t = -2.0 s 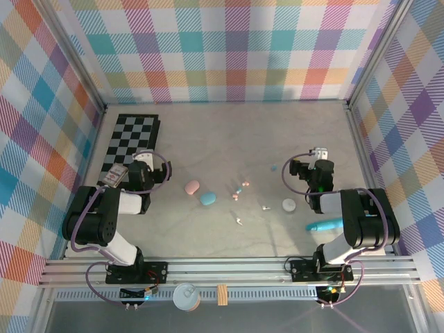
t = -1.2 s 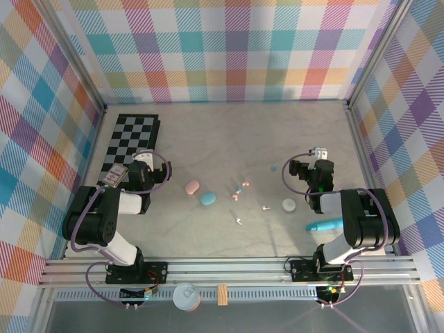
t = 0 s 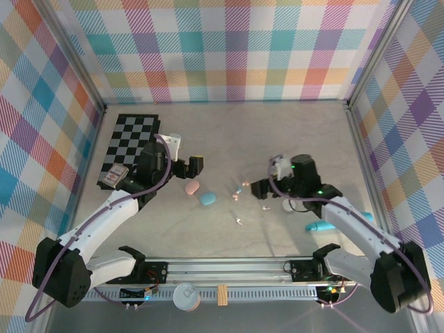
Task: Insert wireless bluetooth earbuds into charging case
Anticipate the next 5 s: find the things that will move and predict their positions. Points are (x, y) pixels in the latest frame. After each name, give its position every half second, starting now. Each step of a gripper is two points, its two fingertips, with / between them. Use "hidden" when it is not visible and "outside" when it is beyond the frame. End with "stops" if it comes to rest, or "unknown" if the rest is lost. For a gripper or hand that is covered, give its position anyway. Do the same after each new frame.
blue charging case: (207, 198) (207, 198) (207, 198) (207, 198) (216, 189) (225, 180) (228, 176) stops
robot's left gripper: (177, 151)/(200, 158) (166, 163)/(188, 164) (161, 167)/(183, 167) (160, 169)/(182, 168) (165, 166)/(186, 167) (188, 159)/(207, 175) (217, 171)/(227, 195) (223, 171)/(230, 193) (225, 168)/(230, 185) (225, 170)/(230, 185) (226, 173)/(229, 182)
robot's right gripper: (253, 182)/(272, 173) (222, 199)/(228, 178) (213, 203)/(211, 184) (213, 199)/(211, 189) (215, 196)/(214, 187) (229, 182)/(230, 173) (235, 183)/(236, 174) (233, 181)/(235, 173) (232, 178)/(233, 170) stops

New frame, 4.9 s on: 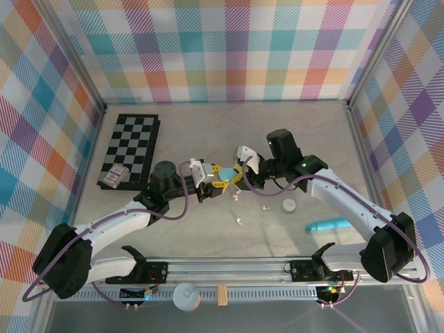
blue charging case: (228, 174) (228, 174) (227, 177) (228, 176) (228, 176) (229, 176) (231, 173) (233, 163) stops
robot's left gripper: (226, 172)/(229, 183) (226, 173)/(229, 182) (226, 176)/(228, 184) (226, 176)/(228, 185) (227, 177)/(230, 185) (228, 179)/(230, 187) (228, 173)/(232, 189) (226, 162)/(235, 184) (227, 159)/(236, 177) (230, 160)/(236, 174) (231, 161)/(235, 172)
robot's right gripper: (232, 178)/(234, 169) (232, 178)/(236, 165) (234, 171)/(239, 157) (235, 166)/(243, 150) (235, 166)/(240, 153) (235, 165)/(236, 164) (236, 163)/(236, 162) (241, 150)/(241, 150) stops

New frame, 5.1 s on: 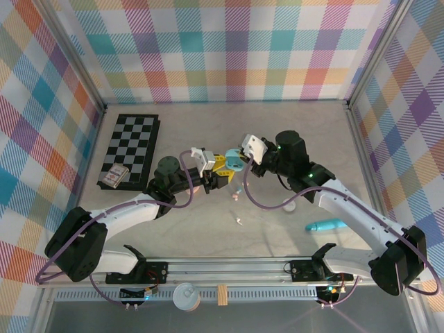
blue charging case: (234, 160) (235, 160) (235, 160) (233, 160) (233, 161) (232, 161) (228, 161) (223, 159) (218, 156) stops
robot's left gripper: (231, 162)/(235, 172) (231, 162)/(234, 171) (232, 162)/(235, 170) (231, 160)/(236, 173) (232, 163)/(235, 172) (231, 163)/(234, 171) (225, 163)/(228, 170) (222, 162)/(226, 169) (216, 159)/(220, 166) stops
robot's right gripper: (241, 148)/(241, 148) (242, 148)/(242, 148) (242, 147)/(242, 147) (240, 149)/(240, 148) (240, 148)/(240, 148) (239, 153)/(246, 141) (264, 137)/(277, 127) (263, 141)/(276, 141) (242, 165)/(252, 167) (235, 180)/(243, 182) (234, 185)/(242, 186)

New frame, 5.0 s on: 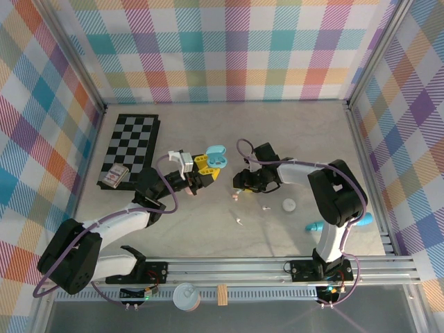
blue earbud: (239, 191) (237, 191) (236, 191) (235, 191) (237, 190) (245, 194) (247, 196) (246, 198) (246, 199) stops
robot's right gripper: (234, 185)/(242, 186) (233, 185)/(240, 186) (233, 186)/(238, 187) (233, 187)/(237, 188) (235, 186)/(237, 186) (246, 187)/(249, 187) (244, 192)/(250, 193) (243, 192)/(250, 193) (243, 194)/(247, 194) stops

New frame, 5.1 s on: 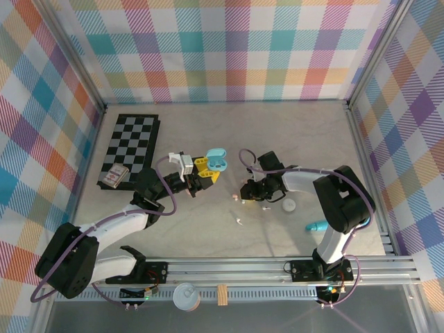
blue charging case: (216, 160) (217, 160) (219, 160) (221, 160) (223, 158) (227, 157) (229, 157) (231, 157) hidden hidden (230, 153)
blue earbud: (243, 200) (253, 191) hidden hidden hidden hidden hidden hidden hidden hidden hidden
robot's left gripper: (215, 162)/(218, 170) (215, 163)/(219, 170) (218, 164)/(222, 171) (220, 164)/(223, 170) (222, 160)/(226, 167) (226, 161)/(230, 167) (229, 160)/(232, 167) stops
robot's right gripper: (242, 196)/(245, 196) (252, 184)/(255, 185) (267, 182)/(270, 182) (269, 178)/(272, 179) (269, 175)/(272, 176) (259, 164)/(263, 164) (248, 155)/(252, 155) (234, 153)/(237, 153) (227, 152)/(230, 152) (227, 153)/(231, 153) (225, 153)/(237, 153)

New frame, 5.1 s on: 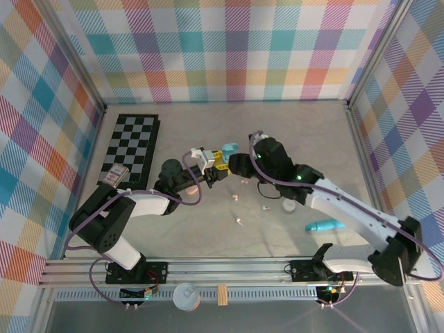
blue charging case: (230, 153) (228, 151) (226, 154) (225, 157) (225, 158) (222, 159) (215, 158) (211, 160) stops
blue earbud: hidden (231, 155) (229, 158) (228, 161) (228, 162) (224, 163) (218, 162) (214, 165) stops
robot's left gripper: (229, 156)/(233, 163) (226, 153)/(230, 160) (224, 155)/(227, 163) (224, 159)/(227, 166) (223, 159)/(227, 167) (223, 160)/(226, 168) (213, 161)/(217, 168) (208, 163)/(212, 171) stops
robot's right gripper: (232, 156)/(244, 156) (281, 155)/(294, 159) (280, 161)/(289, 164) (275, 154)/(279, 155) (277, 161)/(279, 162) (280, 168)/(283, 169) (272, 159)/(281, 158) (269, 167)/(277, 164) (271, 169)/(278, 166) (273, 170)/(279, 167) (274, 169)/(279, 166)

